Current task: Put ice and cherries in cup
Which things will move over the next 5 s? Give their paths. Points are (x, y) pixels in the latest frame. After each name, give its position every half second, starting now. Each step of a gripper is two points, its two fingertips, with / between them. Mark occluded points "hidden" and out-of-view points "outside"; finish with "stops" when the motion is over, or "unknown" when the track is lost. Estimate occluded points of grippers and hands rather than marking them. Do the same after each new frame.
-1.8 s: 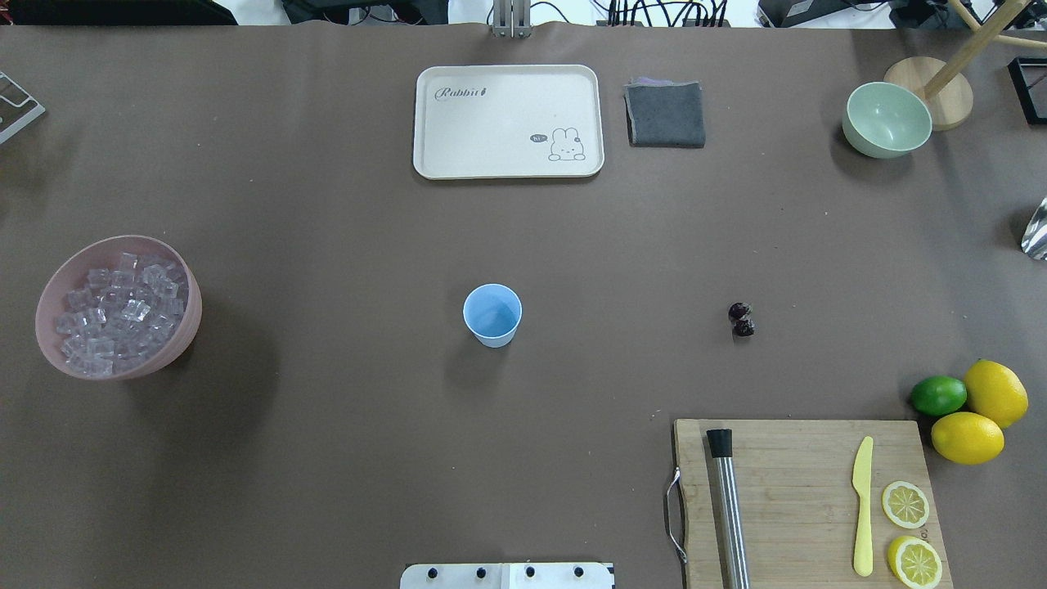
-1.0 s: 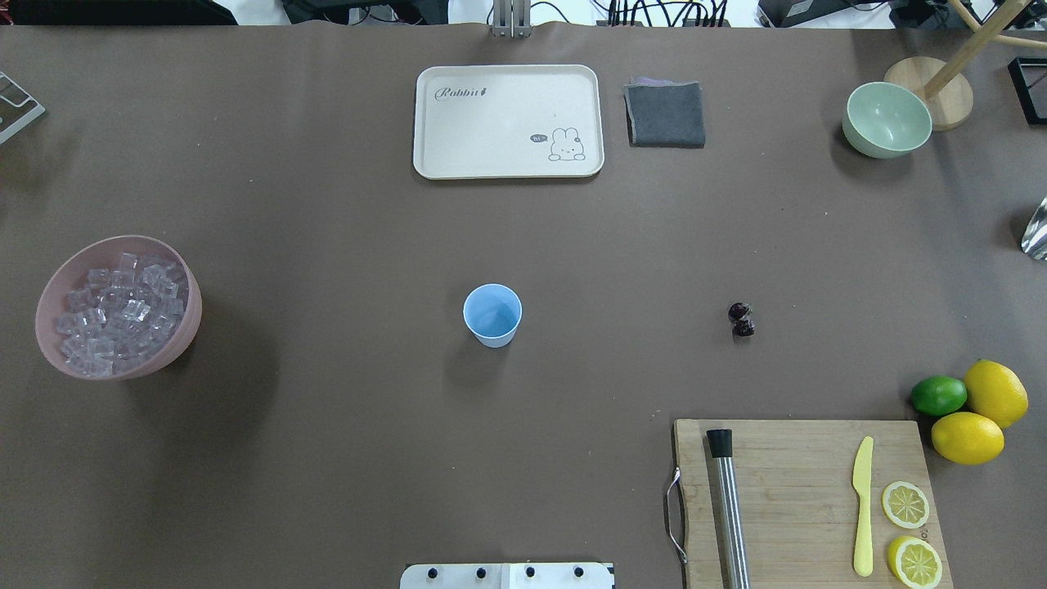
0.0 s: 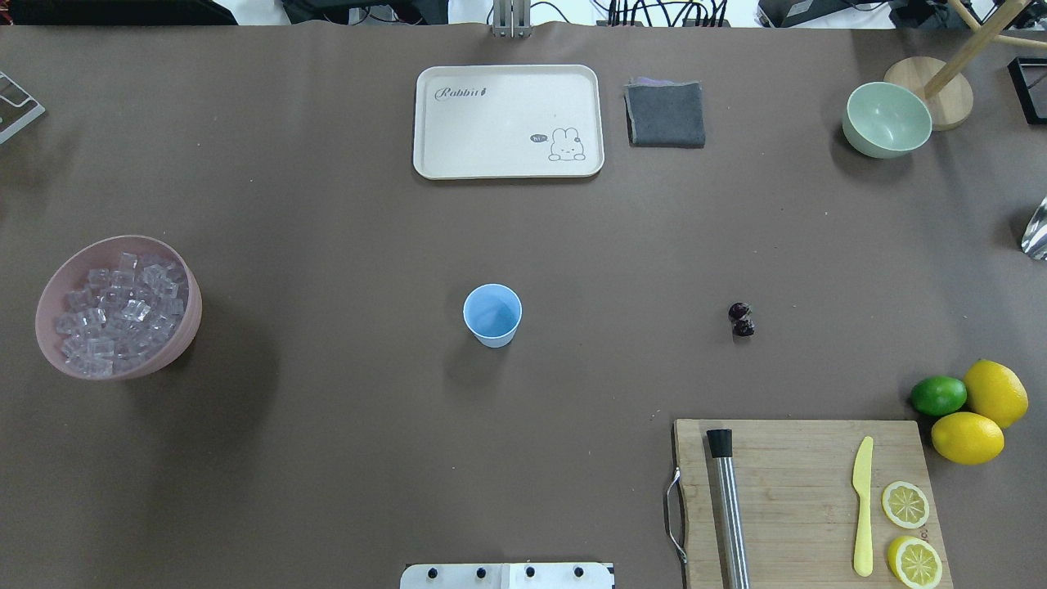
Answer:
robot's left gripper: outside outside outside outside outside outside outside outside/(33, 217) (89, 255)/(143, 278) (123, 280)/(161, 297) (114, 288)/(152, 304)

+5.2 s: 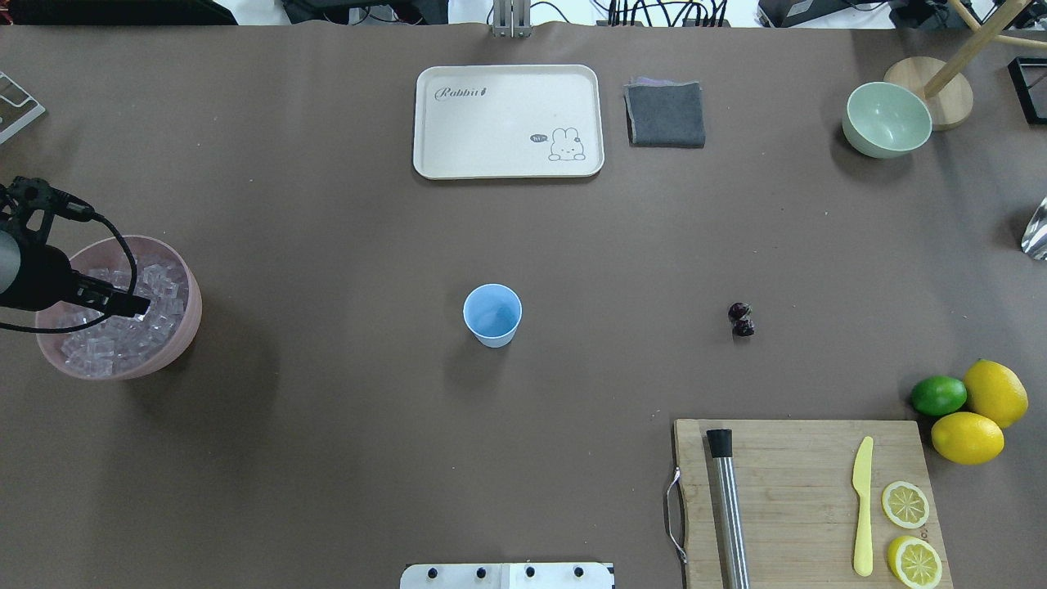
clear ice cube: (137, 311) (137, 311) (139, 312) (138, 308) (131, 298) (125, 289) (270, 284) (427, 280) (495, 300) (491, 319) (484, 326)
robot's left gripper: (108, 292)/(146, 308) (111, 298)/(141, 309) (116, 304)/(147, 317) (119, 310)/(147, 321) (130, 313)/(143, 319) (113, 275)/(127, 281) (239, 203)/(253, 207) (434, 257)/(449, 259) (491, 309)/(506, 312) (480, 311)/(505, 316) (398, 278)/(459, 289)

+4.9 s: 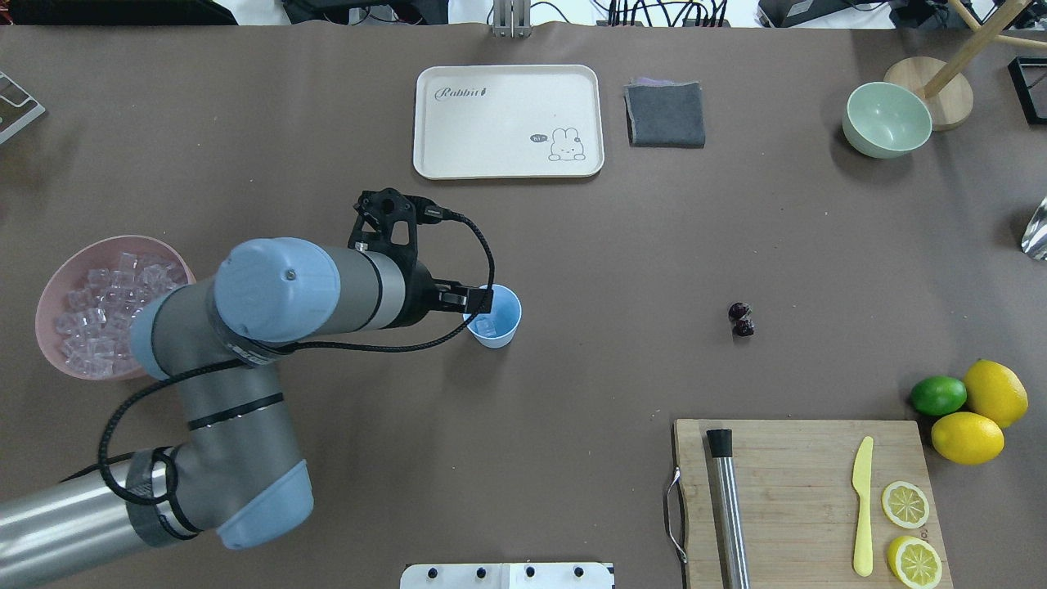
robot's left gripper: (417, 285)/(477, 296) (214, 247)/(277, 265) (54, 271)/(116, 295) (17, 301)/(79, 325) (57, 323)/(115, 346) (64, 335)/(120, 357) (67, 339)/(116, 359) (65, 343)/(113, 363) (64, 350)/(112, 370) (69, 353)/(110, 370) (78, 357)/(109, 370)

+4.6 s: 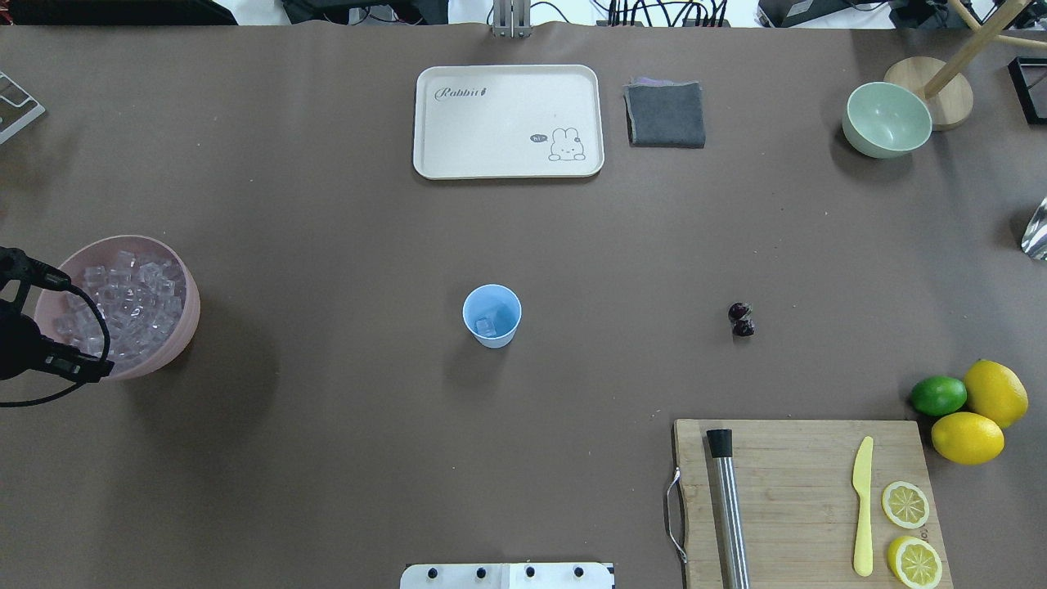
clear ice cube: (101, 368) (111, 338) (120, 308) (130, 278) (296, 225) (449, 271) (501, 296) (508, 315) (500, 324) stops
robot's left gripper: (73, 355)/(109, 370) (79, 356)/(110, 369) (67, 335)/(99, 347) (99, 270)/(132, 280) (287, 225)/(321, 229) (440, 278)/(476, 281) (467, 293)/(501, 297) (473, 311)/(508, 315) (459, 310)/(521, 315) (392, 252)/(457, 254) (270, 155)/(341, 168)
robot's right gripper: outside outside outside outside outside outside outside outside outside outside (968, 193)/(1030, 192)

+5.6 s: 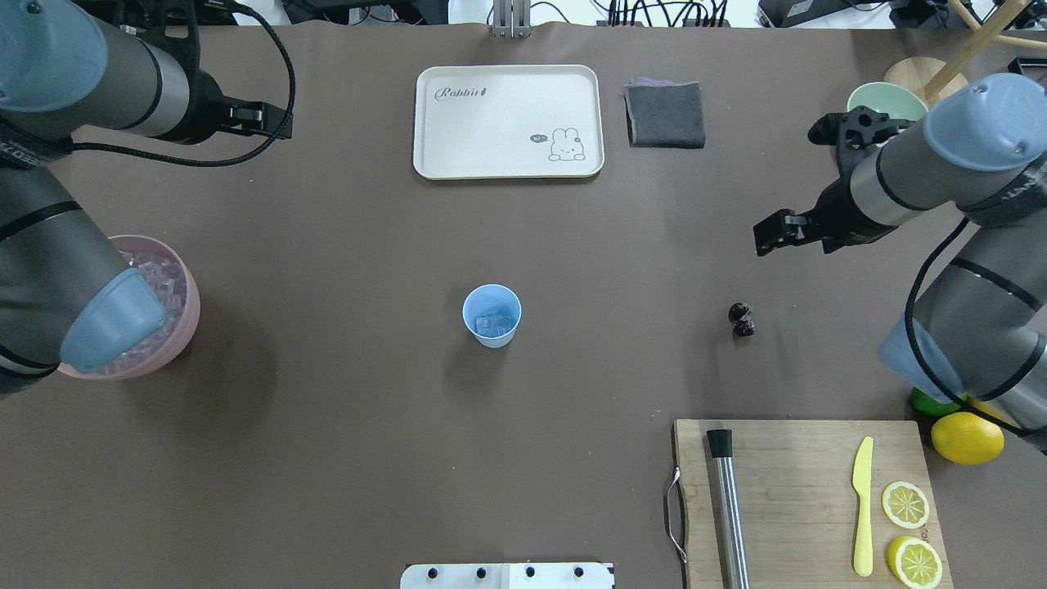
pair of dark cherries: (741, 319) (741, 319) (741, 319) (741, 319) (741, 320) (738, 315) (628, 272) (567, 278) (520, 296) (489, 312) (494, 317)
robot's left gripper: (209, 120)/(282, 130) (204, 125)/(277, 135) (207, 126)/(280, 136) (208, 126)/(281, 137) (208, 127)/(281, 137) (207, 127)/(280, 137) (203, 131)/(276, 141) (181, 145)/(254, 154) (159, 152)/(232, 161) stops
robot's right gripper: (761, 250)/(822, 247) (721, 291)/(781, 286) (719, 308)/(777, 302) (726, 314)/(768, 310) (736, 313)/(754, 311) (738, 305)/(740, 305) (649, 262)/(651, 262) (537, 281)/(539, 281) (494, 301)/(496, 301) (485, 300)/(487, 299) (480, 303)/(515, 299)

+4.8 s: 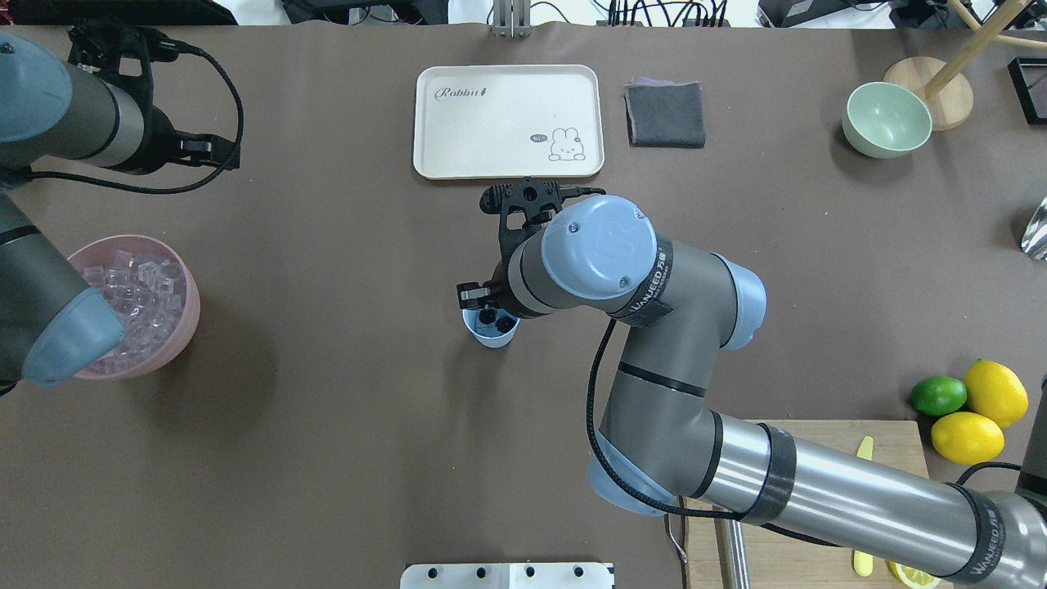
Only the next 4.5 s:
robot's left gripper: (154, 154)/(228, 162) (103, 151)/(178, 163) outside outside outside outside stops
robot's right gripper: (486, 302)/(495, 301) (513, 281)/(577, 275) (747, 204)/(820, 190) (1027, 175)/outside outside outside outside stops

